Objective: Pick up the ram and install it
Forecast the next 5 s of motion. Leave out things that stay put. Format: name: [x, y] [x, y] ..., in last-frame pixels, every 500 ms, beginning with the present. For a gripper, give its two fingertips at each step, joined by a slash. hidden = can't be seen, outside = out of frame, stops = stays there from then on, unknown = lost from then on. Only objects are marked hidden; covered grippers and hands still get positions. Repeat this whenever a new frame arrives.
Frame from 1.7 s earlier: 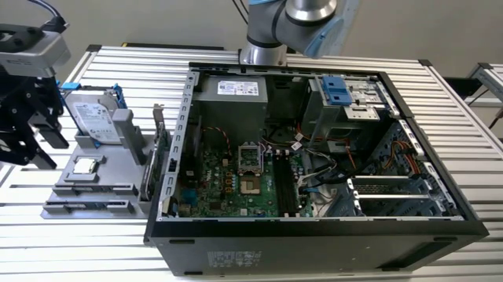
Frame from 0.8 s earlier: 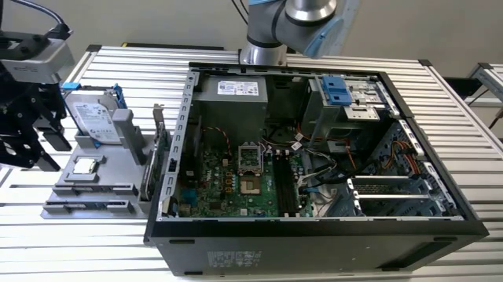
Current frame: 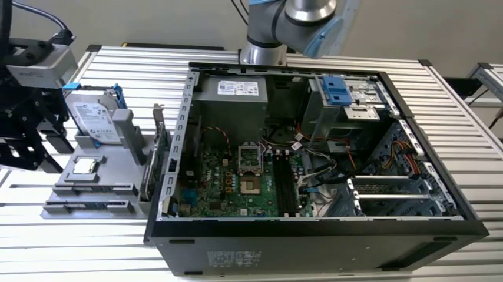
gripper: [41, 184]/[70, 134] [43, 185]/[72, 136] [42, 186]/[70, 137] [43, 188]/[70, 139] [45, 189]/[70, 141] [47, 191]/[71, 143] [48, 192]/[72, 144] [49, 193]/[73, 145] [49, 194]/[73, 146] stops

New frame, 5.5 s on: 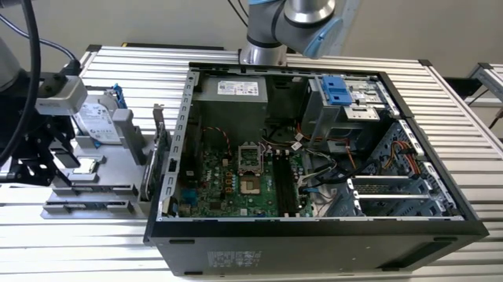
gripper: [53, 198]/[76, 150] [54, 199]/[77, 152] [55, 200]/[78, 152] [57, 201]/[79, 154] [57, 202]/[79, 155] [59, 204]/[80, 157] [60, 206]/[81, 159] [61, 208]/[82, 161] [61, 210]/[82, 164] [61, 213]/[82, 166] [62, 215]/[83, 168]

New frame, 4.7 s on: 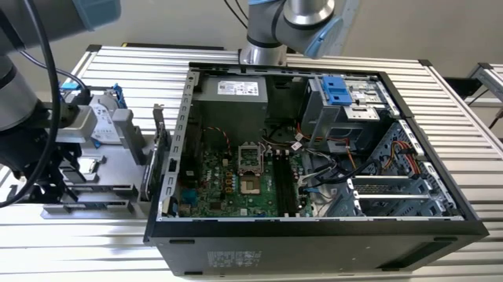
gripper: [62, 214]/[82, 167] [62, 215]/[83, 169] [64, 217]/[84, 170] [65, 218]/[85, 171] [66, 219]/[86, 173] [67, 220]/[86, 174] [69, 221]/[87, 175] [70, 222]/[88, 176] [71, 223]/[89, 178] stops

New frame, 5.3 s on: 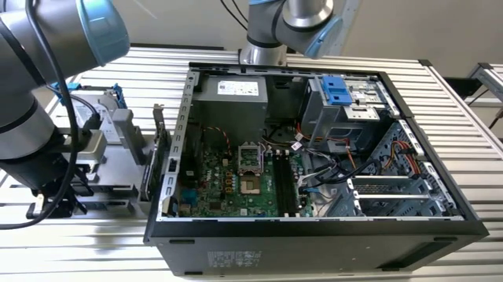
gripper: [73, 226]/[90, 181] [73, 227]/[90, 182] [74, 228]/[91, 183] [75, 228]/[91, 184] [75, 227]/[92, 183] [76, 226]/[92, 182] [76, 226]/[92, 182] [76, 226]/[92, 182] [88, 206]/[88, 206] stops

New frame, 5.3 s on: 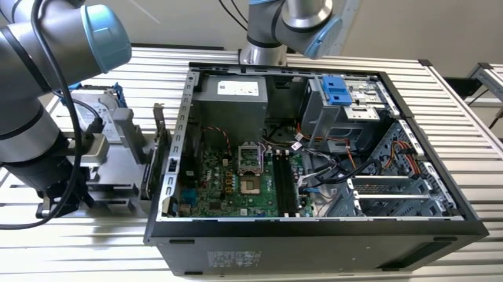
RAM stick: [87, 204] [87, 204] [87, 204] [87, 204] [86, 203] [85, 201] [83, 198] [82, 196] [80, 193] [79, 191] [78, 190]
gripper: [88, 206]/[88, 206] [88, 206]/[88, 206] [88, 206]/[88, 206] [88, 206]/[88, 206] [87, 205]/[87, 205] [85, 203]/[85, 203] [83, 201]/[83, 201] [81, 199]/[81, 199] [79, 196]/[79, 196] [76, 194]/[76, 194] [75, 193]/[75, 193]

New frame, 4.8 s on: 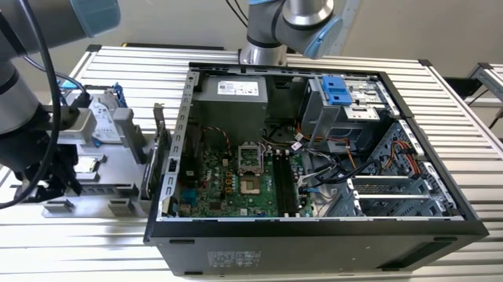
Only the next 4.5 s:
RAM stick: [79, 190] [77, 189] [76, 187] [75, 186] [73, 184] [72, 182] [71, 179] [69, 177] [68, 175] [66, 173]
gripper: [75, 193]/[75, 193] [74, 192]/[74, 192] [73, 190]/[73, 190] [71, 188]/[71, 188] [69, 186]/[69, 186] [67, 184]/[67, 184] [65, 182]/[65, 182] [63, 180]/[63, 180] [61, 177]/[61, 177] [59, 175]/[59, 175]

